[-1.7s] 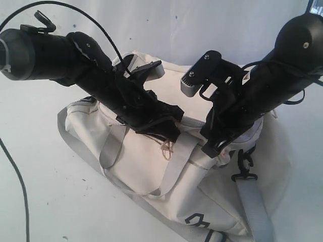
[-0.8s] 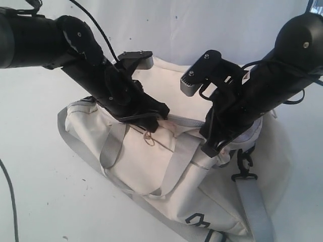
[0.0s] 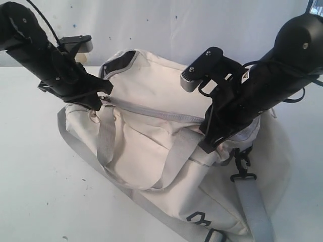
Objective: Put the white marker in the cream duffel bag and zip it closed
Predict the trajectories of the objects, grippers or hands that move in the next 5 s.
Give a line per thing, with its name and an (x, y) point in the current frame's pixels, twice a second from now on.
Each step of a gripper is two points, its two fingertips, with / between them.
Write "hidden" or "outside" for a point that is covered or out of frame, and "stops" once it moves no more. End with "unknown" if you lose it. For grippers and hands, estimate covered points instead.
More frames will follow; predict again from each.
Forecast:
cream duffel bag: (172, 147) (167, 145) (166, 143) (165, 140) (164, 138) (164, 139) (165, 139) (165, 139) (164, 140) (163, 141) (163, 142)
robot's left gripper: (98, 109)/(98, 109) (68, 97)/(69, 97) (70, 93)/(71, 93) (75, 91)/(75, 90) (64, 92)/(65, 92) (68, 94)/(69, 94) (68, 95)/(69, 95) (74, 92)/(75, 92) (80, 86)/(81, 86) (77, 79)/(78, 79) (72, 76)/(73, 76)
robot's right gripper: (206, 132)/(207, 130) (207, 128)/(208, 127) (232, 113)/(234, 111) (253, 113)/(255, 112) (247, 116)/(269, 106) (188, 83)/(210, 74) (111, 97)/(137, 84) (96, 116)/(120, 99) (102, 116)/(117, 104) (106, 116)/(107, 115) (102, 111)/(104, 109)

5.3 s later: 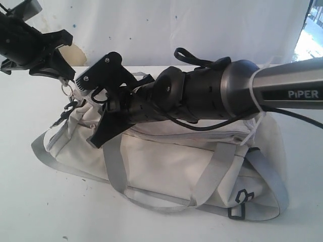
robot's left gripper: (71, 76)/(72, 76) (70, 76)/(71, 76) (74, 71)/(75, 70) (78, 74)/(79, 74) (80, 60)/(81, 60) (62, 71)/(62, 71) (58, 75)/(59, 75) (68, 74)/(69, 74) (70, 70)/(71, 70) (72, 65)/(73, 65) (81, 55)/(82, 55)
robot's right gripper: (101, 115)/(103, 114) (102, 119)/(103, 117) (105, 115)/(106, 114) (94, 123)/(115, 111) (87, 113)/(107, 108) (94, 123)/(97, 122) (94, 125)/(97, 123) (116, 121)/(118, 119) (99, 128)/(129, 114) (76, 108)/(107, 109) (76, 105)/(103, 106)

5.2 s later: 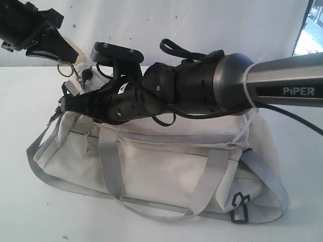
robot's left gripper: (76, 60)/(77, 59) (69, 57)/(70, 57) (69, 56)/(70, 55) (76, 52)/(76, 51) (61, 39)/(82, 37) (45, 43)/(45, 43) (22, 57)/(22, 57) (9, 72)/(9, 72) outside outside outside
robot's right gripper: (87, 111)/(95, 112) (90, 122)/(91, 122) (94, 136)/(95, 136) (101, 142)/(102, 142) (91, 141)/(113, 135) (152, 104)/(170, 105) (238, 102)/(238, 102) (298, 95)/(298, 95) (307, 90)/(307, 90) outside outside

